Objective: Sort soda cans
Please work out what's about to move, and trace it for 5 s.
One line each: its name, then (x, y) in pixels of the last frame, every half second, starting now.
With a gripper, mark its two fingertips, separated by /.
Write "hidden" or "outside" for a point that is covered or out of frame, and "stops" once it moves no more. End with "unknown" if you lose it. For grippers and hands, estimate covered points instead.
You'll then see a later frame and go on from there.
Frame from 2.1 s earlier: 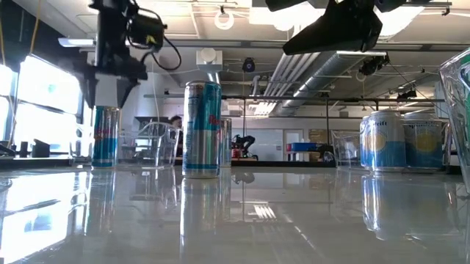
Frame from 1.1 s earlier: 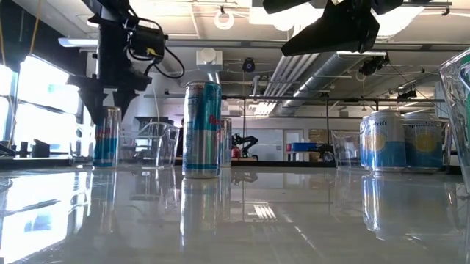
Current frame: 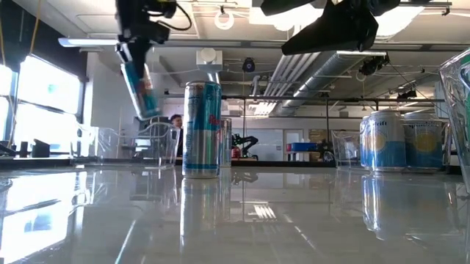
slim blue and silver Red Bull can: (140, 90) (158, 127) (163, 137) (163, 138) (150, 139) (111, 154) (101, 154) (101, 154) (108, 154) (116, 154) (119, 154)
robot's left gripper: (136, 80)/(140, 79) (152, 115)/(161, 115) (158, 125)/(168, 126) (160, 127)/(171, 125) (153, 110)/(163, 110) (143, 96)/(151, 96) (108, 119)/(99, 118) (123, 137)/(114, 140) (135, 139)/(126, 143) (137, 133)/(128, 137) (141, 135)/(134, 139)
robot's right gripper: (263, 15)/(281, 52) (261, 17)/(280, 53) (259, 22)/(279, 56) (258, 23)/(279, 57) (259, 23)/(278, 57) (258, 23)/(279, 57) (259, 23)/(279, 57) (260, 28)/(280, 59) (258, 29)/(279, 60) (256, 32)/(277, 62) (255, 33)/(277, 63)

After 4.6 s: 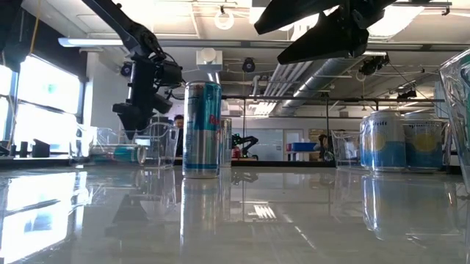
robot's left gripper: (139, 134)/(130, 138) (140, 136)/(132, 139) (142, 137)/(136, 141) (141, 138)/(135, 141) (143, 129)/(139, 133) (138, 138)/(137, 141) (141, 137)/(141, 138) (133, 142)/(134, 143) (141, 141)/(141, 142) (137, 141)/(133, 143) (142, 151)/(134, 154)
robot's right gripper: (256, 32)/(278, 62) (253, 35)/(276, 64) (253, 36)/(275, 66) (253, 36)/(275, 66) (253, 39)/(275, 67) stops

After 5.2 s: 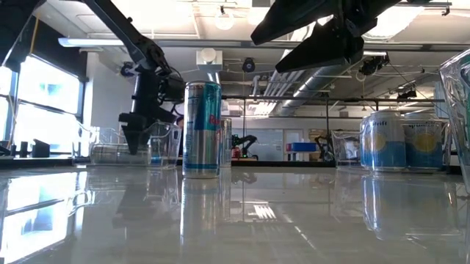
slim blue and silver Red Bull can: (126, 154) (126, 154) (139, 121) (156, 80) (165, 55) hidden hidden hidden hidden hidden (277, 27)
robot's left gripper: (140, 156)/(132, 158) (138, 155)/(134, 157) (139, 132)/(135, 135) (154, 85)/(155, 86) (183, 8)/outside outside outside outside outside outside (215, 19)/(213, 29)
robot's right gripper: (253, 42)/(276, 70) (253, 43)/(276, 71) (253, 43)/(276, 71) (257, 13)/(277, 43) outside outside outside outside outside outside (284, 13)/(294, 29)

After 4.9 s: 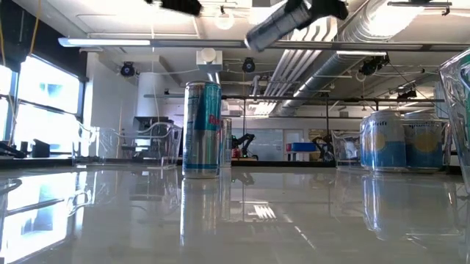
slim blue and silver Red Bull can: (278, 25) (272, 33) (265, 42) (258, 50) (255, 62) (235, 75) (199, 81) (170, 94) (140, 107) (156, 105) (166, 112)
robot's left gripper: (203, 9)/(200, 15) (257, 35)/(262, 51) (257, 45)/(265, 54) (259, 47)/(266, 53) (256, 65)/(263, 70) (244, 73)/(254, 70) (198, 82)/(203, 75) (153, 110)/(156, 104) (146, 110)/(149, 104) (162, 100)/(167, 94) (178, 119)/(185, 114)
robot's right gripper: (287, 10)/(297, 25) (270, 30)/(280, 45) (268, 29)/(278, 44) (267, 28)/(278, 45) (270, 15)/(282, 32) (291, 2)/(300, 16) outside/(291, 25) outside/(293, 7) outside/(292, 6) outside/(292, 5) outside/(295, 0)

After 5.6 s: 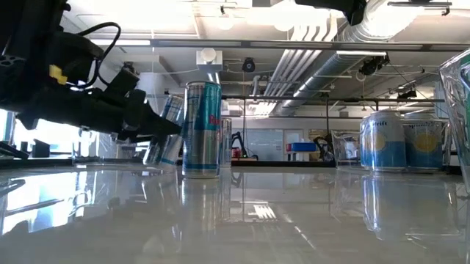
robot's left gripper: (172, 137)/(179, 133) (161, 151)/(169, 147) (144, 170)/(149, 166) (148, 147)/(152, 142) (144, 80)/(152, 74) outside outside (164, 56)/(174, 36) (151, 99)/(170, 91) (154, 115)/(172, 114) (157, 115)/(166, 114)
robot's right gripper: outside outside outside outside/(296, 1) outside/(296, 1) outside/(296, 1) outside/(298, 7) stops

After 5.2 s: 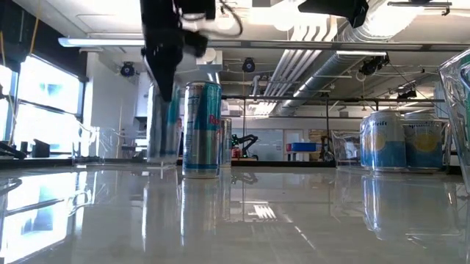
slim blue and silver Red Bull can: (164, 123) (160, 111) (157, 99) (163, 126) (165, 138) (165, 140) stops
robot's left gripper: (165, 105)/(167, 103) (193, 55)/(186, 62) (162, 85)/(158, 87) (167, 110)/(162, 111) (170, 126)/(164, 127) (169, 127)/(160, 128) (161, 113)/(152, 117) (158, 90)/(150, 92) (204, 40)/(185, 29) (218, 96)/(195, 91) (214, 91)/(191, 85)
robot's right gripper: outside/(299, 8) outside/(298, 10) outside/(293, 23) outside/(289, 11) outside/(287, 15) outside/(287, 16) outside/(287, 16) outside/(287, 16) outside/(287, 15) outside/(290, 7) outside/(290, 8)

